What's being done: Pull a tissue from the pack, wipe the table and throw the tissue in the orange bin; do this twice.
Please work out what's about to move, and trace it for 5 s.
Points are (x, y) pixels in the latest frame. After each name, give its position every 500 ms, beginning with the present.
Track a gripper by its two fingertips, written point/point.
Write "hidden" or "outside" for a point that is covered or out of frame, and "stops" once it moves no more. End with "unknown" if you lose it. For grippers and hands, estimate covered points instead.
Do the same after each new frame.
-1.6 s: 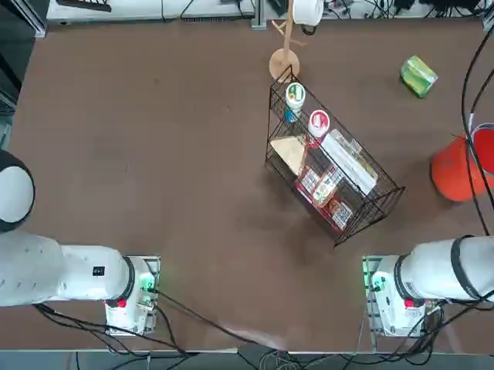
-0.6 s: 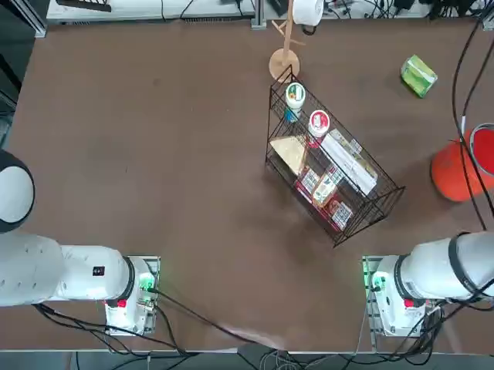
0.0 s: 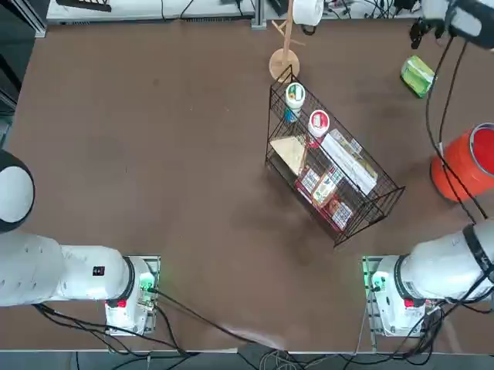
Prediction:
white tissue: hidden hidden hidden hidden hidden hidden (424, 65) (427, 62) (418, 73) (390, 95) (367, 112)
black robot gripper: (415, 48)/(438, 39) (413, 50)/(431, 55) (413, 56)/(427, 70) (413, 66)/(423, 78) (416, 71)/(421, 77) (417, 72)/(420, 76) (425, 55)/(428, 59) (435, 44)/(438, 47) (418, 59)/(421, 61) (388, 75)/(391, 76) (369, 93)/(373, 94)

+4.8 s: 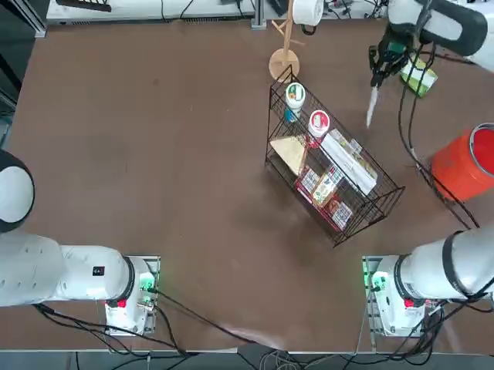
white tissue: (372, 106) (362, 119) (352, 132) (347, 139) hidden hidden hidden hidden hidden hidden hidden
black robot gripper: (374, 86)/(377, 86) (364, 100)/(368, 101) (355, 115)/(359, 116) (350, 127)/(354, 129) (350, 138)/(354, 139) (348, 142)/(351, 144) (345, 146)/(349, 147) (344, 148)/(348, 149) (344, 149)/(348, 151) (347, 151)/(351, 152) (351, 153)/(355, 154)

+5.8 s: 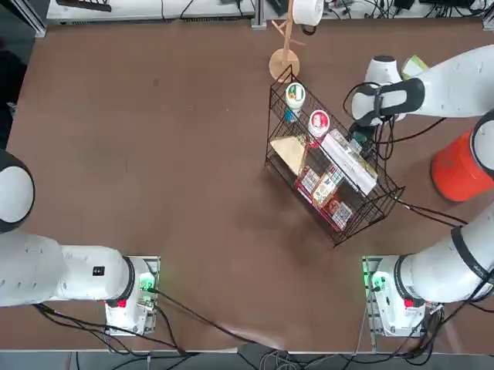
white tissue: hidden hidden hidden hidden (340, 129) (366, 117) (401, 112) (444, 114) (479, 129) (484, 143) (489, 148)
black robot gripper: (357, 156)/(361, 157) (354, 150)/(357, 151) (347, 140)/(350, 142) (341, 130)/(345, 132) (347, 111)/(350, 113) (375, 99)/(380, 101) (412, 95)/(417, 96) (457, 98)/(463, 98) outside outside outside

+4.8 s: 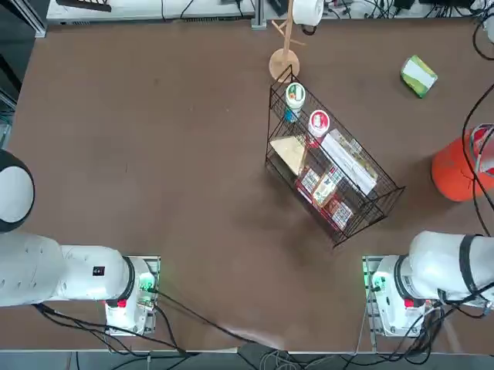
white tissue: (487, 150) (490, 147) (489, 136) hidden hidden hidden hidden hidden hidden hidden hidden
black robot gripper: outside outside (491, 112)/(492, 115) (485, 107)/(492, 110) (479, 103)/(492, 106) (462, 84)/(490, 77) (445, 76)/(469, 63) (428, 76)/(438, 58) (420, 81)/(427, 61) (418, 82)/(424, 62) (415, 83)/(421, 64)

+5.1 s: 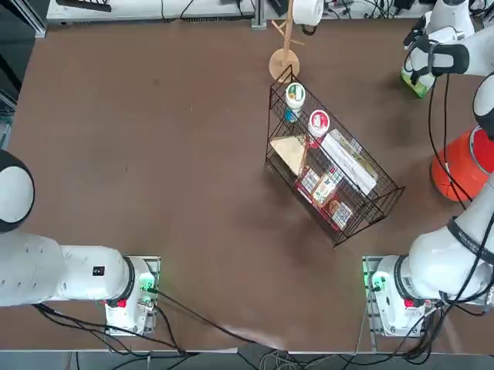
white tissue: (419, 74) (419, 74) (419, 74) (420, 73) (421, 71) (421, 69) (414, 72) (408, 75) (396, 82) (370, 99) hidden
black robot gripper: (414, 83)/(421, 65) (415, 82)/(419, 69) (416, 79)/(418, 74) (418, 76)/(421, 72) (421, 73)/(424, 69) (424, 69)/(426, 66) (415, 68)/(418, 66) (407, 66)/(411, 66) (394, 69)/(399, 70) (369, 85)/(374, 86) (361, 105)/(365, 107)

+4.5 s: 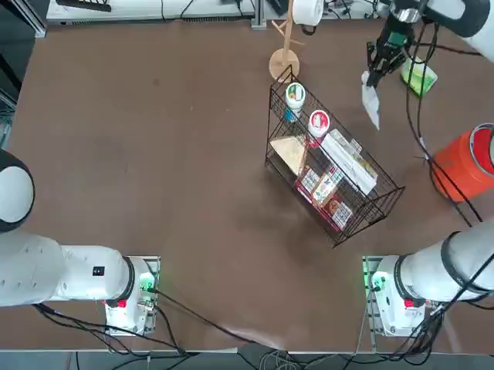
white tissue: (370, 99) hidden hidden hidden hidden hidden hidden hidden hidden (362, 163) (371, 155)
black robot gripper: (369, 85)/(374, 86) (361, 105)/(365, 107) (353, 126)/(357, 127) (348, 142)/(352, 144) (350, 148)/(353, 149) (352, 151)/(356, 153) (356, 154)/(359, 155) (359, 156)/(363, 157) (361, 155)/(365, 157) (363, 155)/(367, 157) (375, 145)/(379, 146)

